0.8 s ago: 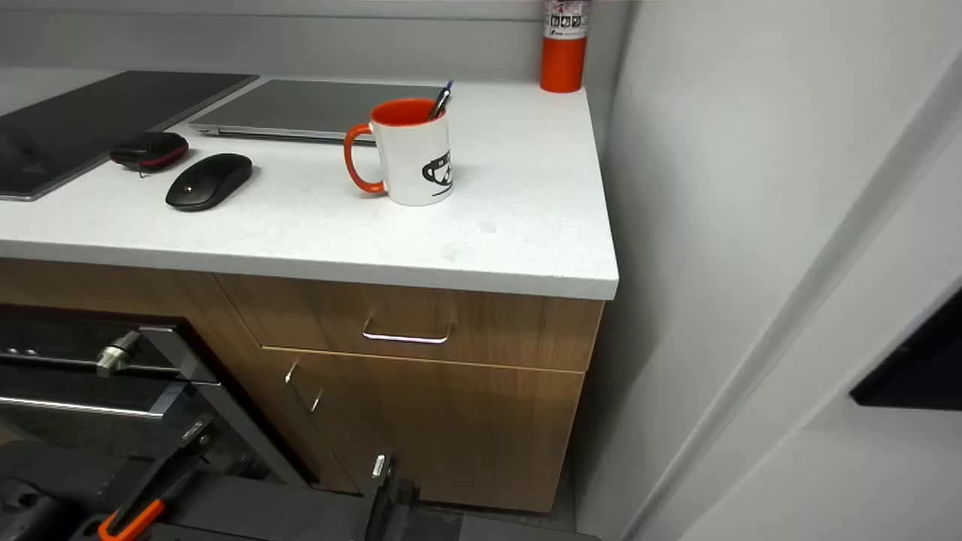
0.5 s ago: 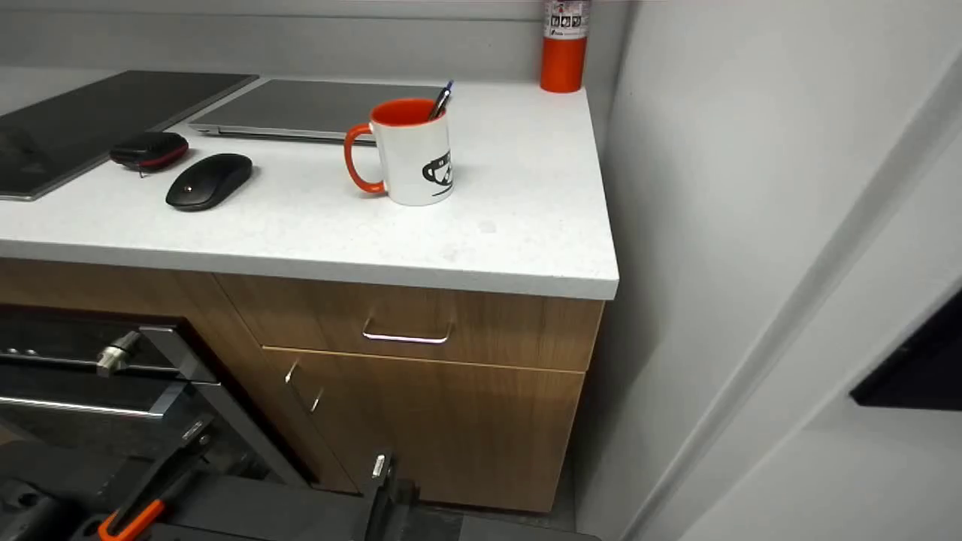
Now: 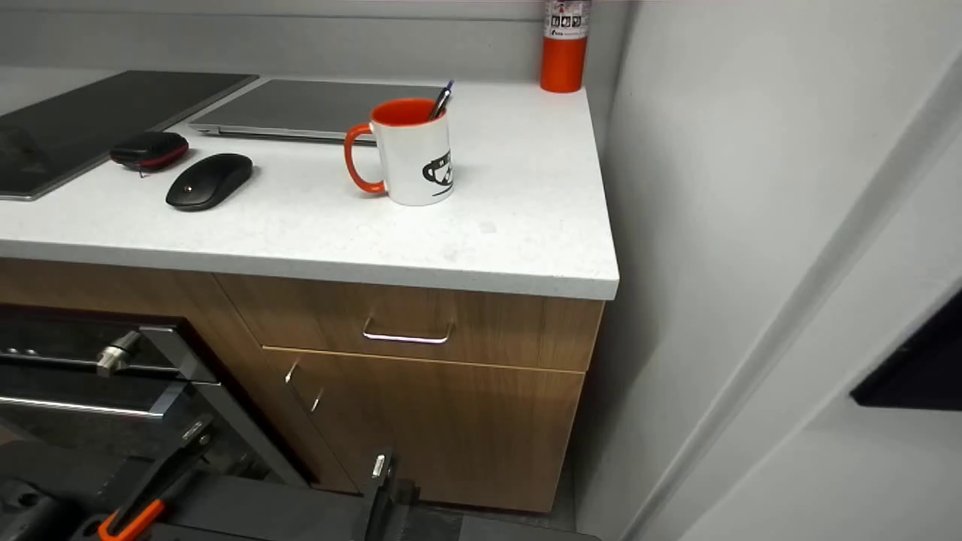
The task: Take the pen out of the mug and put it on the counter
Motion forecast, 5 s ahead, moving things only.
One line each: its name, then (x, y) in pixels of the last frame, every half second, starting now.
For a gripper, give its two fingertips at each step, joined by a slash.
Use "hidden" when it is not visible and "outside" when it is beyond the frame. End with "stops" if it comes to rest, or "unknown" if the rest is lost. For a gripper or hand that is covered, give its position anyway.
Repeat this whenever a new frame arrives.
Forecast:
black and blue pen: (425, 131) (425, 131) (425, 131) (425, 131) (425, 131) (425, 131) (425, 131) (428, 131) (433, 95) (439, 50) (445, 4)
black robot gripper: outside outside (306, 8)/(374, 24) (345, 25)/(406, 45) (384, 42)/(438, 66) (409, 56)/(458, 82) (426, 81)/(464, 105) (442, 98)/(457, 111) outside outside outside

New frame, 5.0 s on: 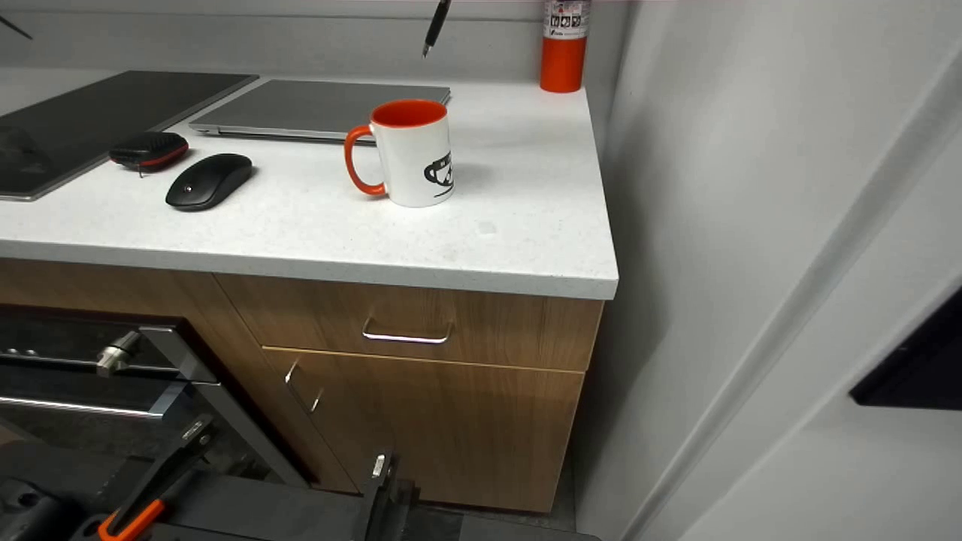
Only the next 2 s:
black and blue pen: (445, 4) (453, 32) (465, 68) (482, 106) (496, 137)
black robot gripper: outside outside (485, 31)/(493, 40) (504, 75)/(511, 84) (513, 54)/(532, 79)

